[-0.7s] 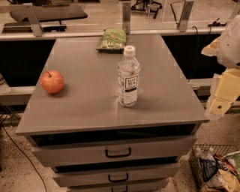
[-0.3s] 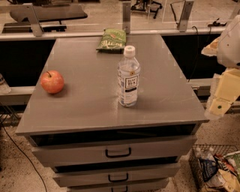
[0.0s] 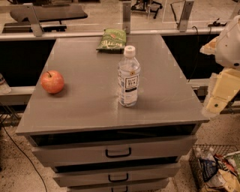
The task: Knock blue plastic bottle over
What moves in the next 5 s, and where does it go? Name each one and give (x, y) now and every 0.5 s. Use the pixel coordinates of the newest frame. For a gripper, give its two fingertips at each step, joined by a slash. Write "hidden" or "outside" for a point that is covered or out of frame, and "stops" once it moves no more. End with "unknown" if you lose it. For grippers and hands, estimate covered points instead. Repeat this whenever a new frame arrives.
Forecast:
clear plastic tea bottle: (129, 78) (129, 78) (129, 78) (128, 78) (126, 77) (124, 70) (125, 65) (127, 62) (127, 63) (129, 67) (130, 72)
robot gripper with yellow fingers: (208, 114)/(201, 51) (184, 102)/(188, 48) (161, 93)/(170, 46) (141, 90)/(150, 49) (125, 92)/(131, 60) (120, 85)/(124, 68) (120, 80)/(123, 67) (122, 77)/(125, 64) (125, 78)/(126, 65) (129, 80)/(129, 68) (131, 83)/(131, 71)

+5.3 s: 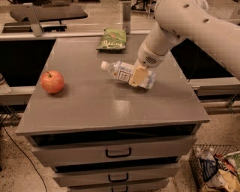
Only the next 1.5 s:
robot gripper with yellow fingers: (132, 85)/(132, 73) (132, 88)/(135, 67) (132, 91)/(137, 61) (132, 93)/(139, 57)

